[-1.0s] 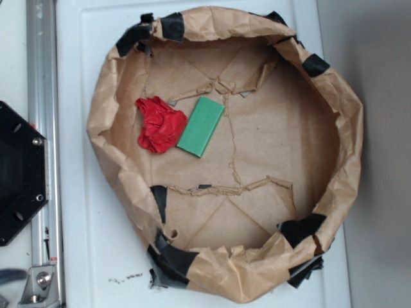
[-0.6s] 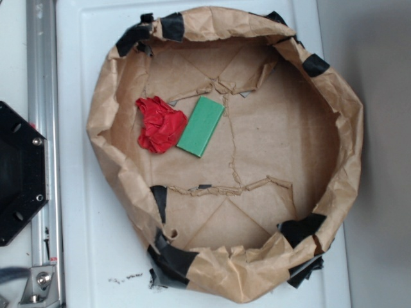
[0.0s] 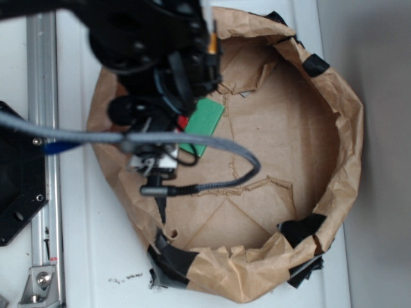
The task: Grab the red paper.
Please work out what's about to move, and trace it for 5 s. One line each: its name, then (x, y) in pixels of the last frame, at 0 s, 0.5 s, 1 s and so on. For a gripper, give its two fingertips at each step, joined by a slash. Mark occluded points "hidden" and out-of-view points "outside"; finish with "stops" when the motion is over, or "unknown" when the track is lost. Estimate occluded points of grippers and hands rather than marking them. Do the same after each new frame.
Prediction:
crumpled red paper: (161, 124) (161, 124) (157, 124) (155, 129) (152, 133) (161, 145) (161, 144) (161, 145) (164, 148) stops
green rectangular block: (200, 126) (200, 126) (205, 126) (207, 126) (210, 126) hidden hidden (215, 126) stops
robot's right gripper: (169, 92)/(160, 168) (179, 89)/(169, 151) (186, 98)/(175, 156) (203, 118)/(187, 166) (200, 127)/(190, 157) (235, 124)/(230, 144) (229, 116)/(222, 154) (194, 102)/(178, 160) (162, 118)/(145, 171) (154, 131)/(134, 180) (162, 123)/(143, 174)

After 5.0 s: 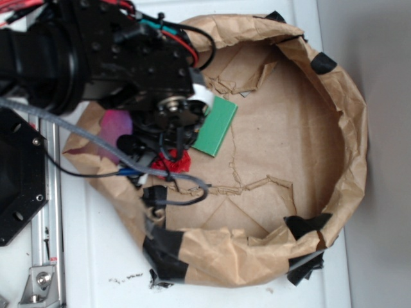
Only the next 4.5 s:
crumpled red paper: (167, 150) (188, 148) (200, 143) (200, 146) (200, 146) (197, 148) (189, 156) (179, 158) (162, 160) (183, 139)
green rectangular block: (215, 126) (226, 125) (234, 124) (234, 124) (234, 124) (234, 124) (234, 124) hidden (233, 125) (233, 125)
robot's right gripper: (162, 123)/(143, 174) (176, 121)/(166, 162) (176, 129)/(173, 146) (164, 130)/(162, 145) (168, 111)/(165, 140) (198, 119)/(204, 169) (216, 154)/(218, 206) (211, 167)/(211, 205) (198, 164)/(197, 189) (229, 141)/(230, 169)

